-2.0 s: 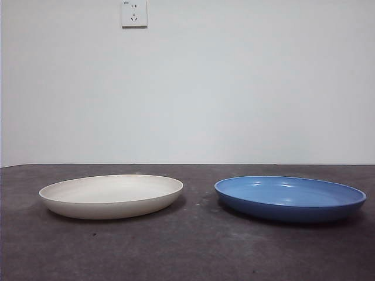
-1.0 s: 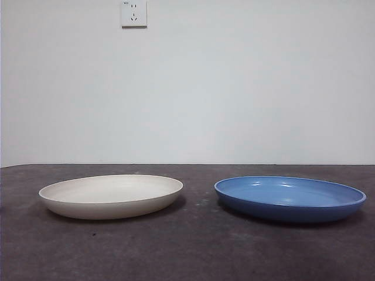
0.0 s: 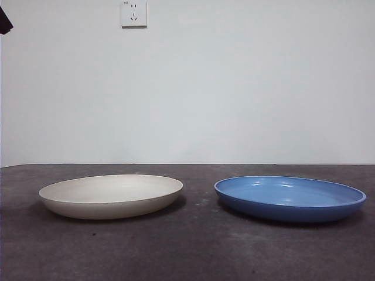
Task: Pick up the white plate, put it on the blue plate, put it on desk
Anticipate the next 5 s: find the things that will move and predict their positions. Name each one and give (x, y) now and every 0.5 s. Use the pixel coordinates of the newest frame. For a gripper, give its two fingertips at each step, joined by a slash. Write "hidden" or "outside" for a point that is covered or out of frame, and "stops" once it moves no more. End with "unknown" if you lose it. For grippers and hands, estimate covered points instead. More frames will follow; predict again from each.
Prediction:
white plate: (111, 196) (111, 196) (111, 196) (111, 196) (111, 196) (111, 196) (111, 196) (111, 196) (113, 196) (116, 194) (119, 173)
left gripper: (5, 33)/(12, 28) (5, 36)/(14, 24) (0, 42)/(30, 4) (4, 76)/(51, 44) (29, 111)/(77, 93) (37, 162)/(84, 148) (36, 192)/(83, 180) (41, 199)/(81, 189) (50, 194)/(64, 195) (55, 190)/(62, 192) (60, 156)/(66, 158)

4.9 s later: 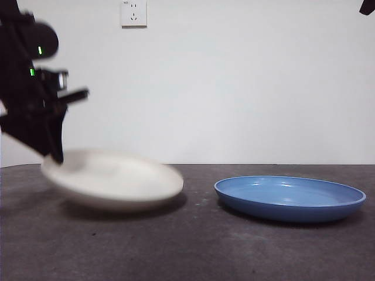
white plate: (112, 180) (164, 122) (223, 108) (273, 143) (283, 183) (288, 191) stops
left gripper: (54, 162)/(60, 163) (102, 116)/(108, 118) (160, 106)/(165, 108) (205, 137)/(210, 138) (212, 172)/(220, 172) (209, 172)/(236, 162) (193, 112)/(225, 96) (129, 53)/(160, 29) (100, 36)/(128, 0) (98, 42)/(126, 0) (98, 42)/(126, 0)
right gripper: (360, 12)/(366, 15) (356, 11)/(362, 14) outside outside outside outside outside outside outside outside (361, 87)/(374, 97)

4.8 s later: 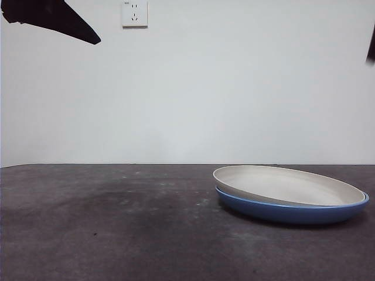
white plate: (289, 191) (289, 191) (289, 191) (289, 191) (288, 191) (281, 169) (255, 140) (218, 140) (192, 167) (186, 183) (186, 188)
blue plate: (292, 200) (292, 200) (292, 200) (292, 200) (291, 200) (284, 178) (258, 150) (221, 150) (195, 177) (188, 192) (188, 197)
right gripper: (369, 63)/(374, 73) (347, 128)/(374, 138) (334, 178)/(373, 188) (341, 196)/(365, 201) (348, 197)/(358, 197) (339, 171)/(349, 171) (313, 142)/(322, 142) (277, 141)/(285, 141) (252, 166)/(261, 166) (245, 184)/(254, 184) (235, 182)/(256, 191)

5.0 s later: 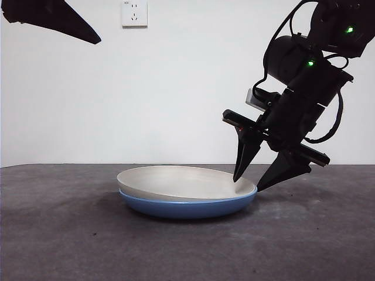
left gripper: (99, 42)/(126, 0) (99, 42)/(126, 0) (99, 42)/(126, 0) (99, 42)/(126, 0) (100, 40)/(125, 0) (104, 31)/(119, 7) (108, 22)/(113, 16) (108, 20)/(113, 13) (108, 17)/(113, 11) outside outside
right gripper: (235, 181)/(257, 191) (237, 138)/(260, 148) (265, 55)/(288, 71) (323, 9)/(346, 36) (338, 2)/(358, 29) (342, 5)/(354, 22) (343, 10)/(349, 16) stops

